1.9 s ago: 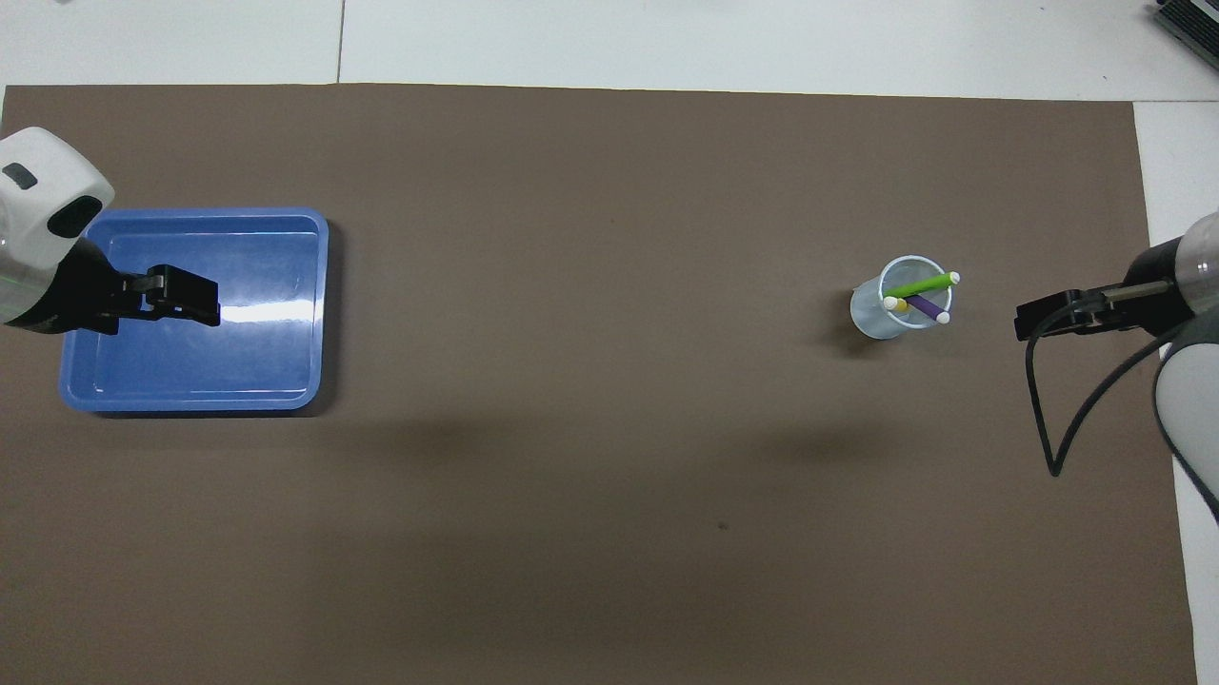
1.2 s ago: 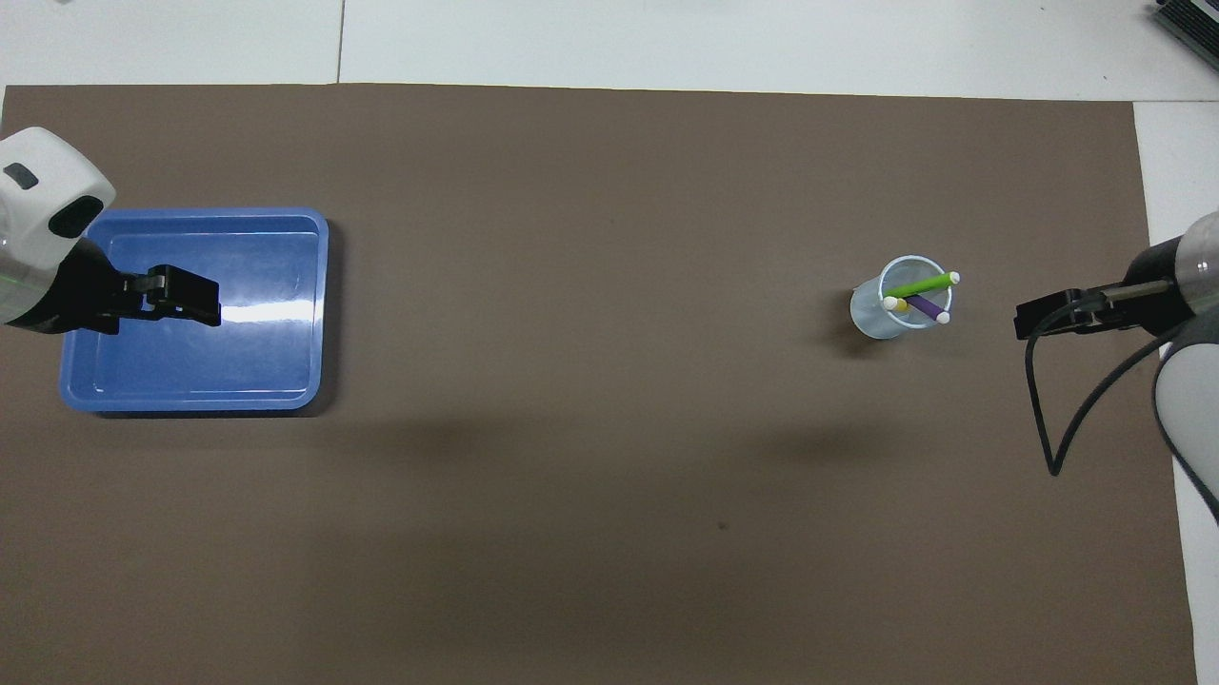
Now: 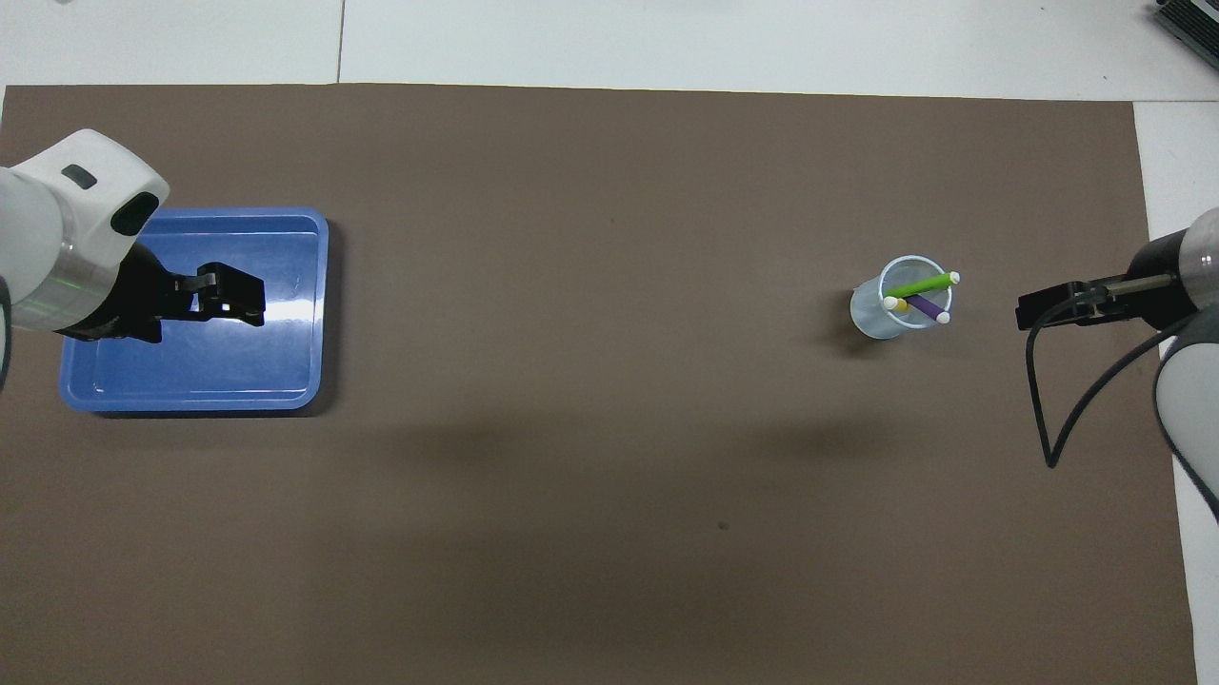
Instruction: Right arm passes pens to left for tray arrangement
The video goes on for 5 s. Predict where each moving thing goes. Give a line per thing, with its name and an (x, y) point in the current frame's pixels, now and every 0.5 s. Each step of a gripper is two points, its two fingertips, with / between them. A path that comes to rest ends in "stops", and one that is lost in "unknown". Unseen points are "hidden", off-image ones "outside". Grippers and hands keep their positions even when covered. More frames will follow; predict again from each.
robot's left gripper: (251, 313)/(155, 329) (335, 313)/(249, 359) (374, 314)/(300, 377) (425, 306)/(370, 387) (452, 286)/(421, 375) (465, 275)/(451, 365) (475, 274)/(471, 363) (498, 284)/(493, 374) (496, 280)/(494, 369) (514, 277)/(517, 364) (532, 270)/(538, 356)
robot's right gripper: (1117, 310)/(1024, 319) (1117, 307)/(1023, 317) (1117, 305)/(1023, 315) (1099, 309)/(1008, 321) (1054, 293)/(974, 316) (985, 294)/(921, 314) (962, 307)/(915, 325) (953, 308)/(917, 323) (948, 310)/(917, 323) (945, 310)/(920, 320) (938, 311)/(921, 318)

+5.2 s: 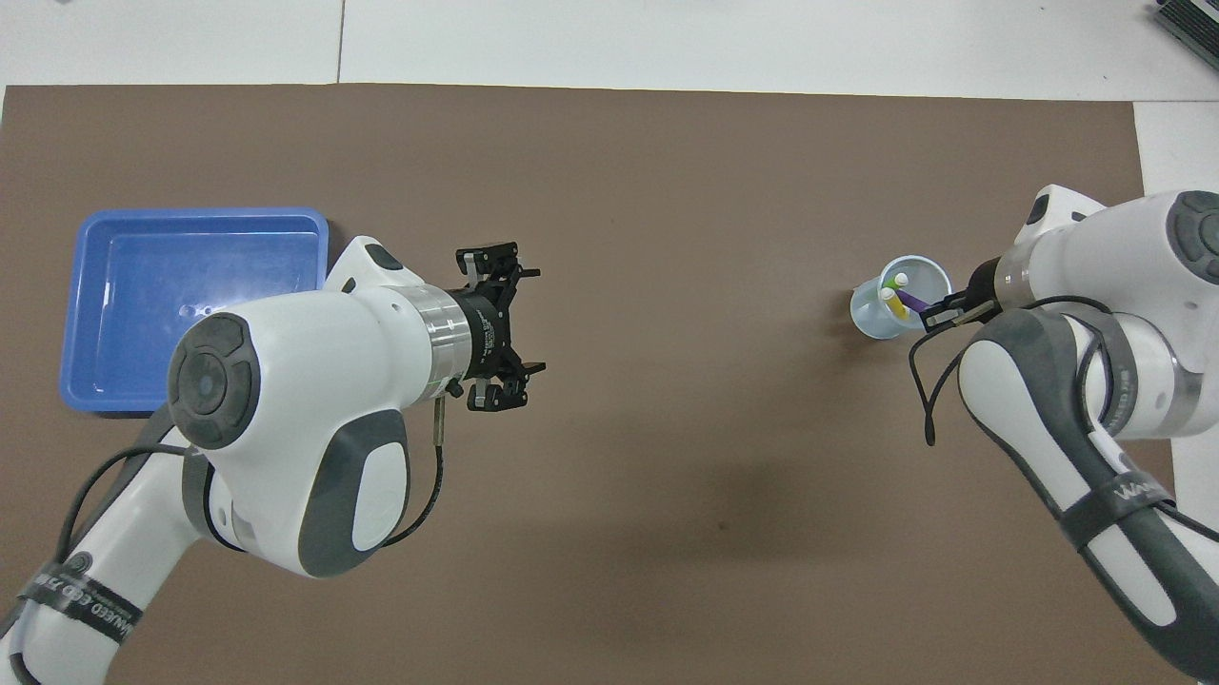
purple pen: (903, 297) (934, 299) (965, 293) (879, 273) (777, 269) (728, 270) (712, 272) (705, 274) stops
robot's left gripper: (530, 271)/(536, 357) (539, 273)/(545, 359) (564, 277)/(571, 364) (617, 285)/(626, 374) (665, 286)/(675, 375) (701, 248)/(718, 336) (712, 223)/(728, 300) (713, 245)/(721, 285) (697, 239)/(705, 276) (701, 254)/(705, 275) (702, 256)/(704, 273)
robot's right gripper: (936, 311)/(924, 316) (969, 306)/(956, 312) (1022, 305)/(1008, 310) (906, 276)/(893, 273) (788, 284)/(775, 278) (756, 284)/(743, 277) (742, 288)/(729, 281) (737, 290)/(723, 283) (737, 290)/(724, 283) (742, 282)/(729, 274) (772, 287)/(726, 265)

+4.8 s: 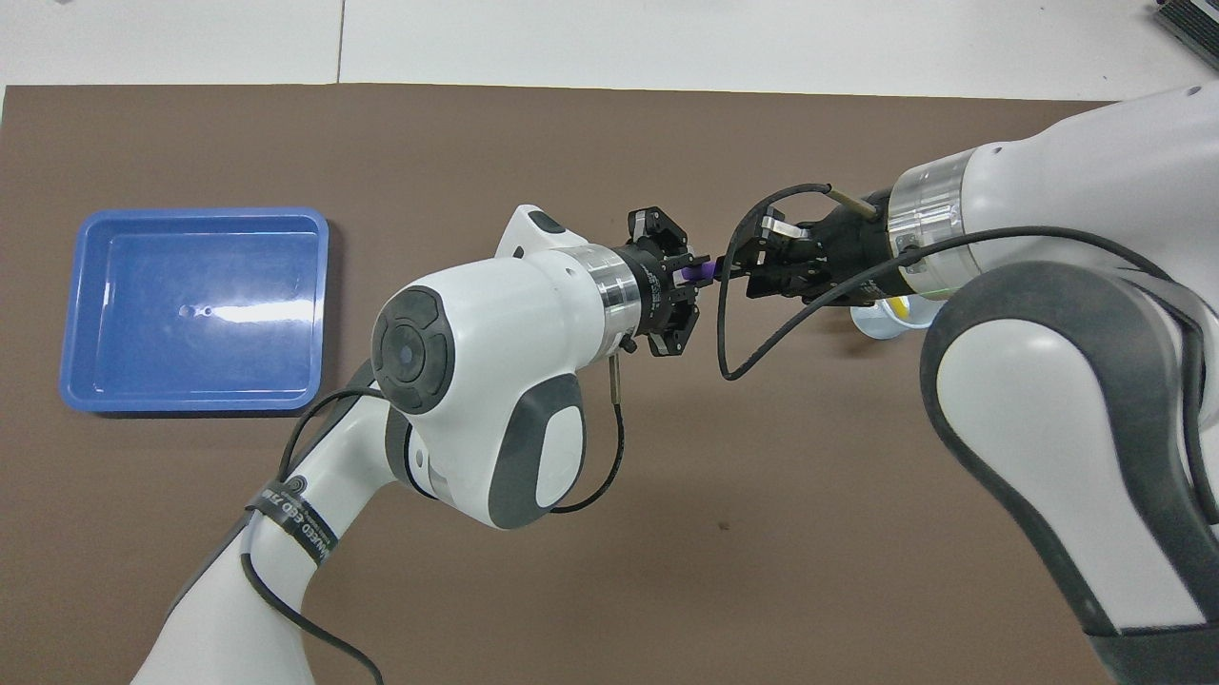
purple pen: (699, 272) (689, 272) (557, 266) (416, 267) (275, 282) (166, 280) (96, 269) (107, 298) (128, 311) (141, 320) (147, 323)
robot's left gripper: (701, 256)/(704, 273) (679, 255)/(680, 272) (560, 251)/(556, 266) (423, 251)/(416, 264) (279, 267)/(266, 274) (175, 258)/(159, 259) (108, 252)/(93, 253) (112, 286)/(98, 286) (139, 298)/(125, 298) (147, 306)/(133, 307) (155, 302)/(111, 302)
robot's right gripper: (748, 286)/(721, 272) (859, 276)/(784, 253) (985, 255)/(906, 265) (956, 270)/(893, 285) (931, 272)/(891, 282) (918, 274)/(888, 281) (913, 275)/(890, 280) (912, 272)/(891, 277) (909, 276)/(889, 280) (904, 276)/(892, 279) (914, 266)/(902, 269)

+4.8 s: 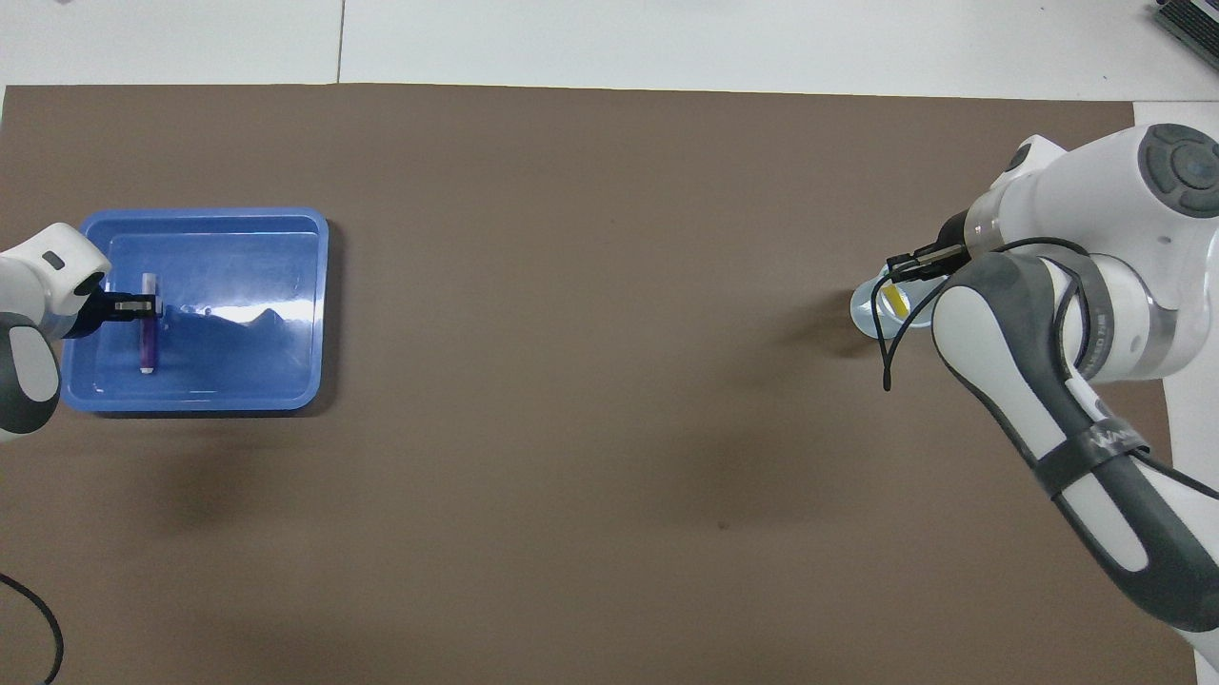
green pen: (886, 285) (925, 286) (952, 286) (844, 261) (690, 228) (613, 231) (583, 235) (581, 234) (581, 234) (581, 236) (564, 247)
robot's left gripper: (152, 306)/(126, 306) (135, 286)/(88, 286) (199, 251)/(152, 260) (277, 260)/(235, 287) (388, 268)/(351, 318) (454, 220)/(451, 293) (536, 202)/(550, 273) (565, 196)/(580, 255) (572, 219)/(577, 240) (574, 222)/(578, 239) (566, 233)/(567, 249)
robot's right gripper: (906, 273)/(893, 276) (941, 260)/(928, 263) (1005, 270)/(989, 273) (903, 247)/(890, 242) (719, 229)/(709, 219) (637, 235)/(628, 224) (615, 243)/(606, 231) (609, 244)/(600, 232) (609, 242)/(601, 230) (612, 240)/(603, 227) (656, 269)/(608, 216)

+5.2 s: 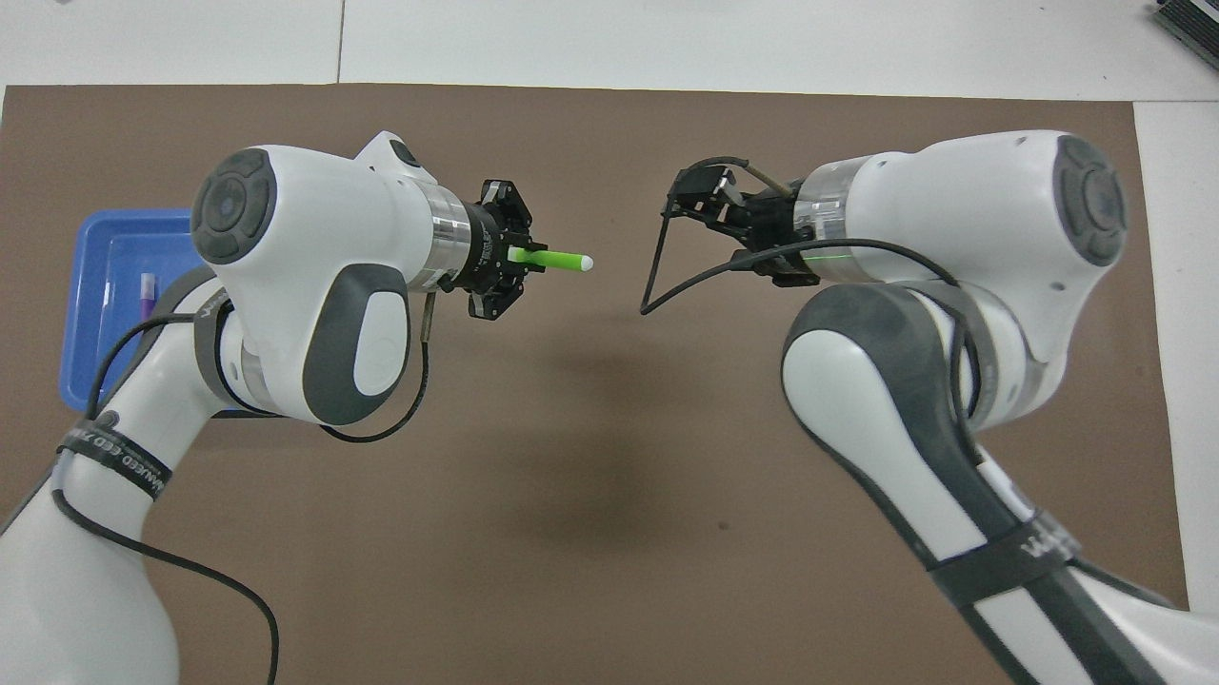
green pen: (545, 257) (412, 292) (284, 309) (252, 309) (225, 309) (199, 312) (196, 317) (189, 318) stops
yellow pen: hidden (899, 295) (899, 295) (899, 295) (899, 295) (899, 295) (899, 295) (899, 295) (901, 293) (911, 286) (949, 276)
robot's left gripper: (538, 245)/(536, 261) (415, 278)/(406, 290) (291, 289)/(277, 295) (201, 279)/(186, 281) (194, 282)/(180, 283) (211, 301)/(197, 302) (203, 302)/(190, 303) (214, 305)/(178, 308) (207, 301)/(165, 304) (169, 272)/(122, 277) (217, 258)/(161, 273)
robot's right gripper: (730, 259)/(670, 210) (877, 245)/(804, 232) (953, 266)/(880, 282) (943, 272)/(877, 295) (916, 277)/(881, 290) (909, 275)/(880, 286) (907, 272)/(883, 282) (904, 266)/(877, 276) (898, 264)/(884, 269) (911, 256)/(898, 261) (964, 236)/(947, 240)

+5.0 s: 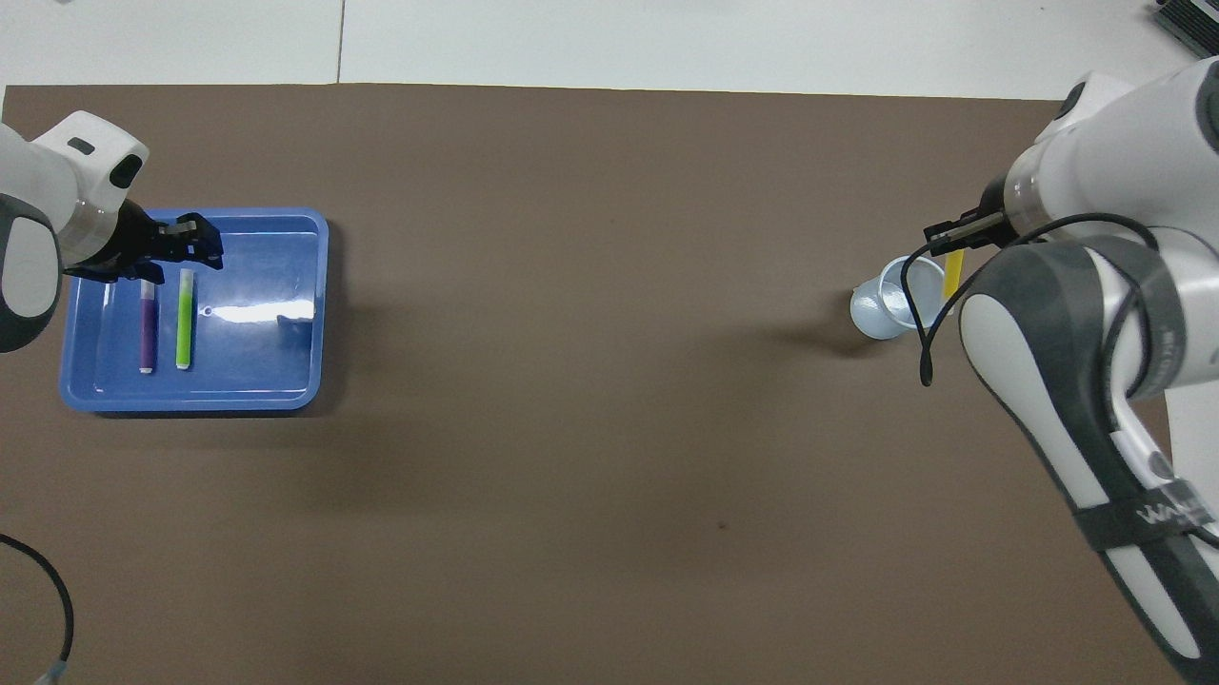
yellow pen: (952, 276) (887, 281) (749, 230) (636, 208) (599, 195) (574, 188) stops
robot's left gripper: (212, 258)/(157, 272) (336, 269)/(266, 314) (428, 285)/(379, 355) (490, 223)/(487, 312) (538, 188)/(566, 273) (549, 175)/(583, 246) (544, 174)/(566, 213) (550, 179)/(561, 197) stops
robot's right gripper: (961, 236)/(945, 241) (919, 237)/(903, 235) (778, 197)/(767, 186) (671, 189)/(663, 174) (624, 186)/(619, 169) (609, 187)/(604, 170) (605, 188)/(600, 171) (609, 186)/(604, 169) (609, 188)/(604, 171) (610, 187)/(605, 170) (614, 197)/(603, 158)

